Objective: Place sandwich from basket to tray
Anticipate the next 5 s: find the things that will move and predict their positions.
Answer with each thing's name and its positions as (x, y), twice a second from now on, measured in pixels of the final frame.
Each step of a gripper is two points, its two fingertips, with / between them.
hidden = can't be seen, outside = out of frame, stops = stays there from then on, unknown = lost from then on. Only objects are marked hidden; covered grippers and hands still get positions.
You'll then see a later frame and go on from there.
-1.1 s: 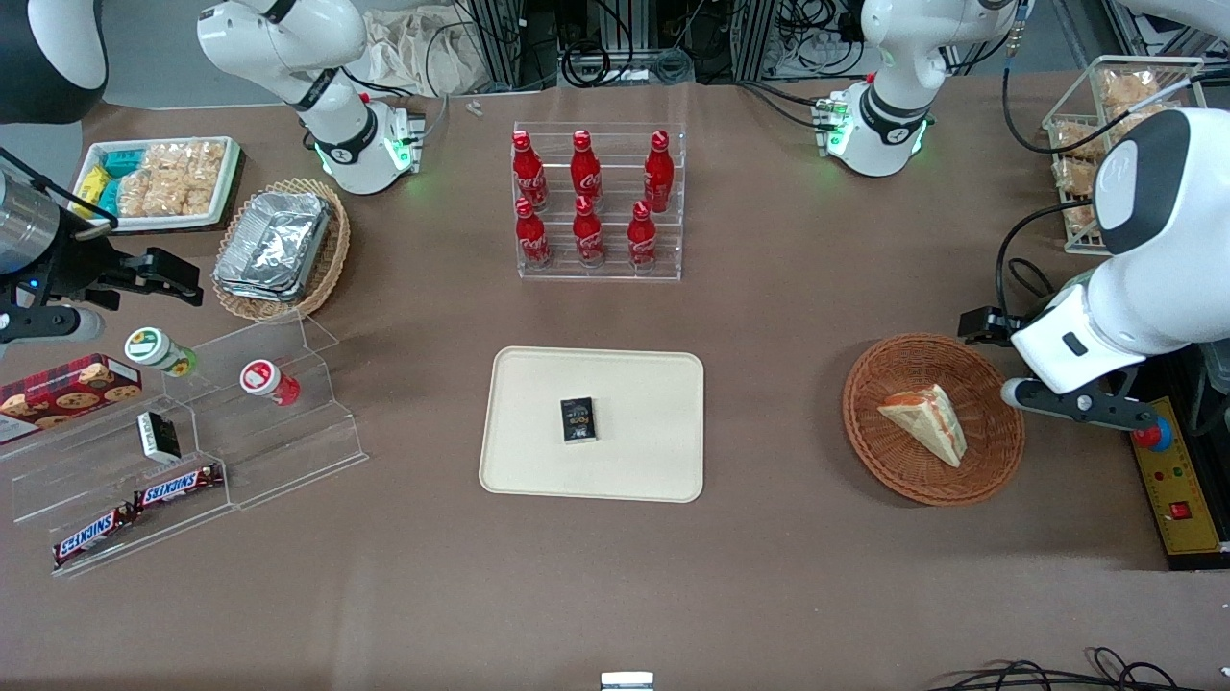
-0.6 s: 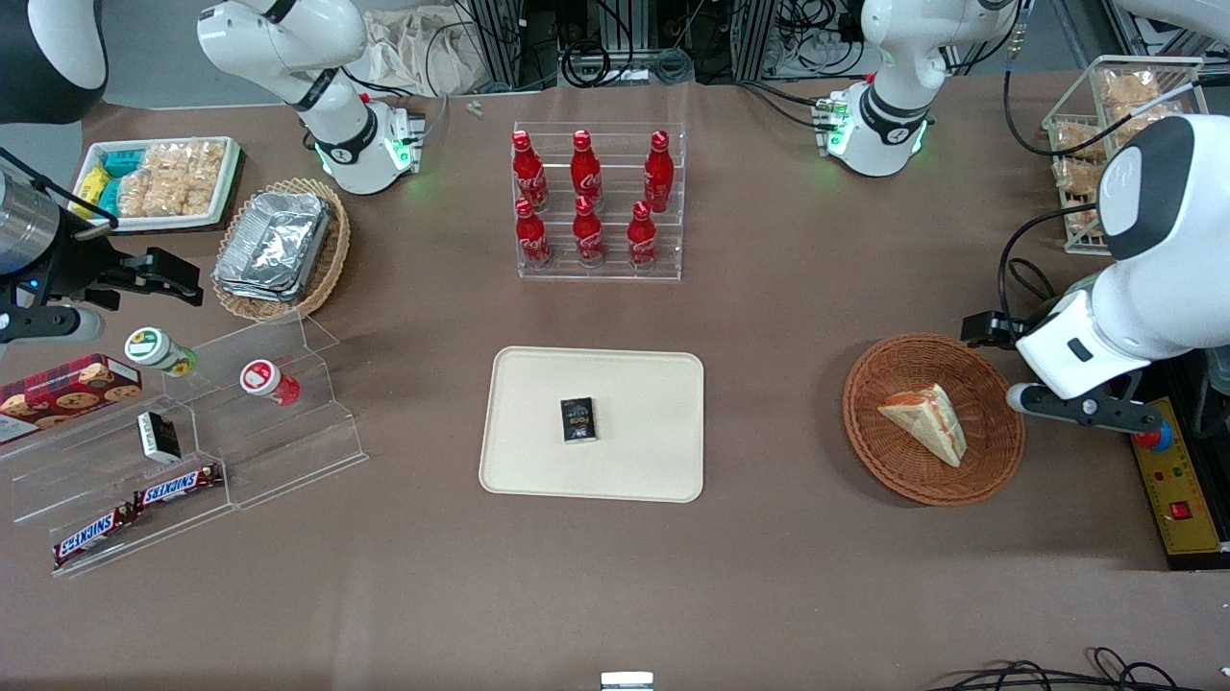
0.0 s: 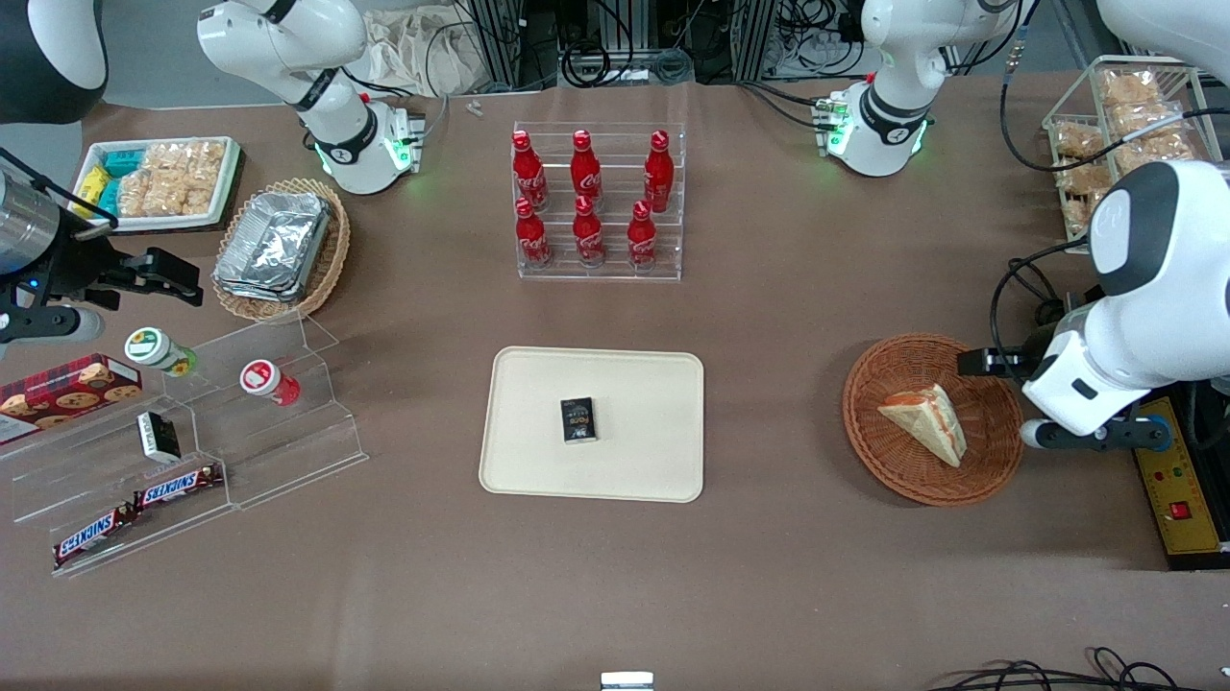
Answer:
triangular sandwich: (926, 420) (926, 420) (926, 420) (929, 420) (939, 418) (950, 417) (863, 401) (762, 384) hidden hidden hidden
right gripper: (1036, 384)/(1022, 407) (1003, 394)/(988, 417) (970, 405)/(953, 428) (946, 412)/(929, 435) (957, 411)/(940, 432) (967, 409)/(952, 428) (876, 396)/(859, 413) (771, 381)/(753, 395) (719, 394)/(697, 404) (690, 420)/(665, 425) (746, 422)/(712, 429)

